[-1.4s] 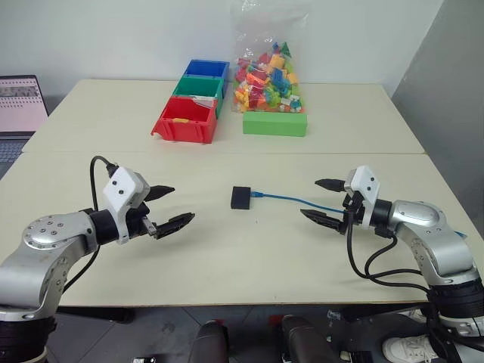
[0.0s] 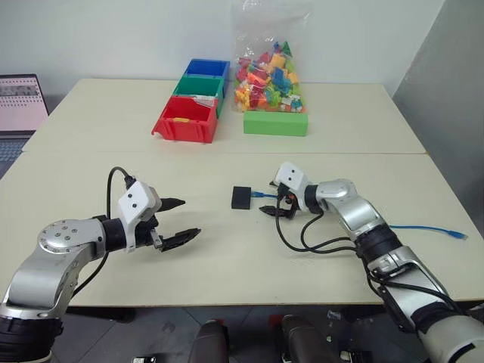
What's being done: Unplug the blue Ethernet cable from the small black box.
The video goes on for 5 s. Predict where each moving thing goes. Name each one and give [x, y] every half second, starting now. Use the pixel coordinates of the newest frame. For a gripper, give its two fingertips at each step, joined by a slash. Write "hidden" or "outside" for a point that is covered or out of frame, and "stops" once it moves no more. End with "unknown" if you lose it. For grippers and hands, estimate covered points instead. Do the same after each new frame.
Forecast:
small black box: [240, 197] [239, 198] [236, 193] [222, 198] [216, 198] [216, 198] [220, 213] [222, 218] [224, 221] stops
blue Ethernet cable: [358, 216] [357, 216] [351, 214] [337, 211] [331, 209] [330, 209] [337, 213] [338, 216] stops
left gripper: [186, 202]/[201, 230] [187, 206]/[201, 234] [193, 204]/[208, 225] [206, 200]/[221, 213] [214, 199]/[225, 209] [217, 199]/[226, 207] [221, 214]/[227, 222] [223, 219]/[228, 228] [224, 220]/[229, 231] stops
right gripper: [269, 184]/[259, 208] [258, 192]/[254, 203] [252, 185]/[252, 190] [239, 184]/[240, 190] [234, 183]/[235, 191] [234, 182]/[235, 191] [240, 185]/[239, 211] [243, 192]/[240, 217] [244, 201]/[241, 217] [244, 205]/[241, 218] [244, 209]/[241, 218]

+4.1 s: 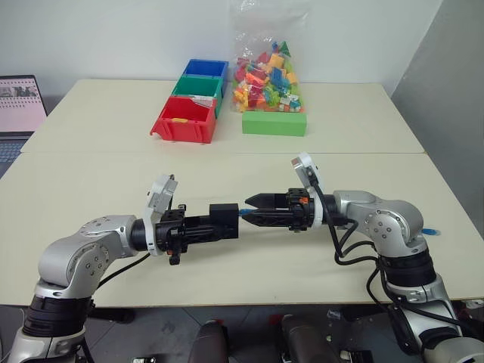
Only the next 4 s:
small black box: [224, 221] [224, 222] [225, 222] [224, 224] [220, 221] [205, 195] [190, 169] [169, 159] [159, 173]
blue Ethernet cable: [337, 219] [337, 220] [337, 220] [342, 221] [352, 222] [359, 223] [366, 224] stops
left gripper: [224, 220]/[229, 231] [225, 221]/[229, 231] [225, 221]/[230, 232] [224, 223]/[229, 233] [220, 219]/[226, 230] [204, 193]/[211, 202] [189, 167]/[197, 175] [166, 158]/[177, 163] [157, 170]/[168, 177]
right gripper: [244, 201]/[241, 217] [244, 206]/[241, 218] [244, 210]/[241, 218] [252, 211]/[249, 218] [264, 205]/[261, 212] [276, 182]/[267, 193] [288, 158]/[274, 173] [279, 156]/[265, 175] [263, 170]/[252, 194]

